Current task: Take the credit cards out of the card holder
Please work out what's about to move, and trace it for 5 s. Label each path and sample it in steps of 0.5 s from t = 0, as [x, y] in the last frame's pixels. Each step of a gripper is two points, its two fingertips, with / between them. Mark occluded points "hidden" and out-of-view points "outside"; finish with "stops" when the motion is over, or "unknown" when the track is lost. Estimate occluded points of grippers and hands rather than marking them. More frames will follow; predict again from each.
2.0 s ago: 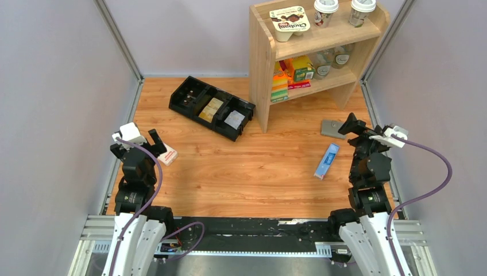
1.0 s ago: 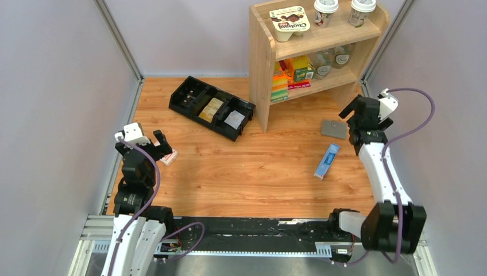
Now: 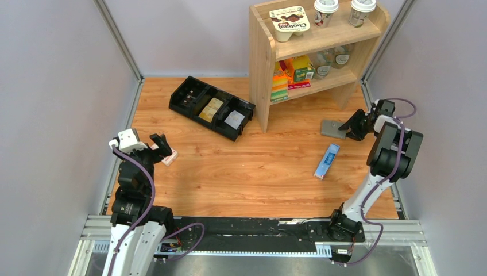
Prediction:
grey card holder: [333, 129] [327, 127] [312, 127] [284, 145] [261, 165] [256, 163] [252, 162] stops
robot's left gripper: [139, 143]/[162, 134] [139, 143]/[162, 134] [140, 143]/[163, 134] [143, 142]/[166, 134] [147, 145]/[169, 137] [147, 149]/[169, 140] [156, 154]/[177, 145] [189, 154]/[207, 148] [207, 154]/[223, 148] [224, 157]/[237, 152] [234, 161]/[245, 157]
robot's right gripper: [341, 129]/[347, 135] [338, 130]/[338, 130] [323, 127]/[323, 127] [288, 152]/[288, 152] [272, 165]/[279, 167] [254, 182]/[264, 179] [235, 169]/[246, 162] [253, 156]/[258, 154] [253, 160]/[257, 158] stops

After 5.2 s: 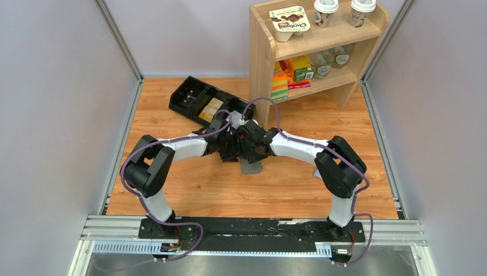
grey card holder: [250, 162] [250, 162] [250, 162] [247, 163] [245, 162] [242, 161] [240, 161] [240, 162] [245, 163] stops
robot's left gripper: [238, 160]/[247, 157] [243, 159]/[243, 159] [242, 160]/[242, 160] [240, 160]/[240, 160] [239, 160]/[239, 160] [229, 163]/[238, 161] [211, 155]/[223, 151] [219, 159]/[227, 156] [230, 157]/[237, 154] [240, 157]/[246, 155] [254, 156]/[260, 155]
robot's right gripper: [250, 161]/[255, 159] [251, 160]/[254, 159] [257, 161]/[258, 161] [267, 160]/[271, 160] [261, 163]/[269, 163] [260, 161]/[260, 161] [249, 155]/[249, 155] [264, 163]/[264, 163] [269, 168]/[269, 168] [268, 168]/[269, 168] [268, 152]/[278, 151]

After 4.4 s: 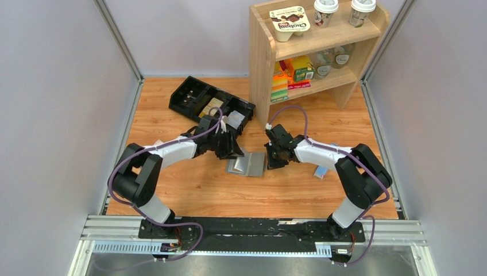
robot's left gripper: [238, 157]/[244, 155] [252, 156]/[258, 154] [257, 161]/[262, 159] [255, 159]/[260, 158] [241, 155]/[247, 154] [232, 163]/[236, 163] stops
robot's right gripper: [269, 168]/[269, 168] [267, 156]/[277, 155] [266, 152]/[269, 152] [260, 165]/[261, 165] [260, 167]/[261, 167] [253, 165]/[255, 165] [247, 163]/[250, 164] [247, 163]/[248, 163] stops

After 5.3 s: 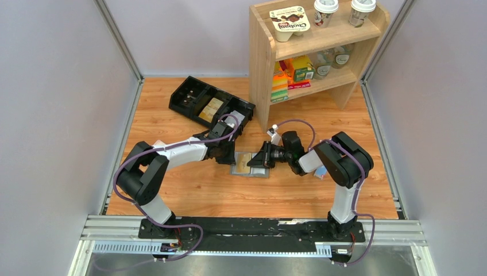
gold credit card: [244, 163] [247, 163] [250, 163] [250, 163] [251, 163] [253, 163] [256, 162] [260, 162] [269, 160] [271, 149] [261, 152]
robot's left gripper: [234, 164]/[235, 164] [234, 164]/[235, 164] [230, 165]/[236, 166] [242, 157]/[245, 157] [244, 162]/[245, 162] [245, 161]/[245, 161] [245, 161]/[245, 161] [245, 161]/[245, 161] [246, 160]/[246, 160] [235, 145]/[247, 148] [241, 134]/[248, 148]
robot's right gripper: [247, 164]/[247, 164] [252, 164]/[252, 164] [254, 164]/[254, 164] [254, 164]/[254, 164] [254, 164]/[255, 164] [257, 163]/[257, 163] [260, 162]/[261, 163] [258, 163]/[258, 163] [269, 161]/[269, 161] [273, 146]/[273, 146] [261, 154]/[261, 154]

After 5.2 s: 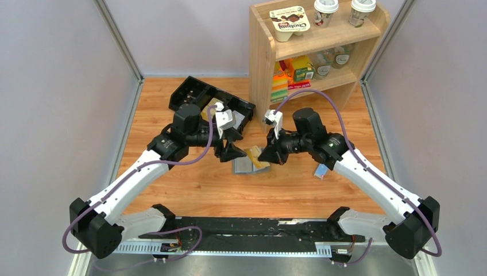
gold credit card: [256, 157] [255, 158] [242, 145] [205, 107] [203, 104] [207, 106] [211, 110] stops
robot's left gripper: [243, 139]/[247, 155] [249, 149]/[250, 156] [238, 138]/[238, 138] [197, 97]/[197, 97] [199, 95]/[199, 95] [206, 102]/[207, 102] [198, 101]/[204, 101] [201, 106]/[209, 106] [216, 143]/[224, 142] [232, 149]/[239, 148] [239, 155]/[245, 153]
robot's right gripper: [259, 158]/[259, 158] [256, 160]/[256, 160] [253, 160]/[259, 149] [249, 147]/[264, 134] [249, 146]/[265, 133] [249, 147]/[265, 135] [251, 146]/[268, 135] [245, 157]/[257, 149] [247, 163]/[253, 161] [254, 163]/[258, 164] [251, 162]/[256, 163]

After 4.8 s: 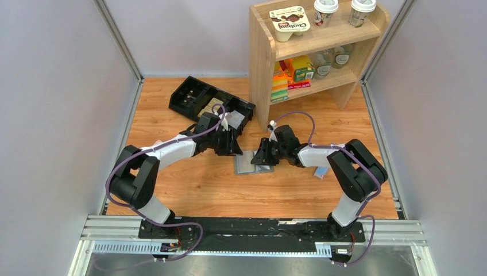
robot's left gripper: [236, 154]/[243, 153] [241, 156]/[248, 154] [245, 155]/[251, 153] [226, 148]/[233, 146] [225, 153]/[232, 152] [234, 156]/[238, 155] [239, 157]/[241, 157] [239, 158]/[240, 158] [239, 158]/[240, 158] [243, 152]/[246, 152] [252, 153]/[255, 153]
robot's right gripper: [251, 162]/[256, 163] [250, 162]/[256, 163] [242, 161]/[254, 162] [239, 165]/[254, 162] [242, 165]/[254, 162] [243, 161]/[249, 159] [244, 160]/[250, 159] [261, 159]/[271, 158] [268, 158]/[278, 156] [251, 165]/[254, 164] [248, 165]/[251, 164]

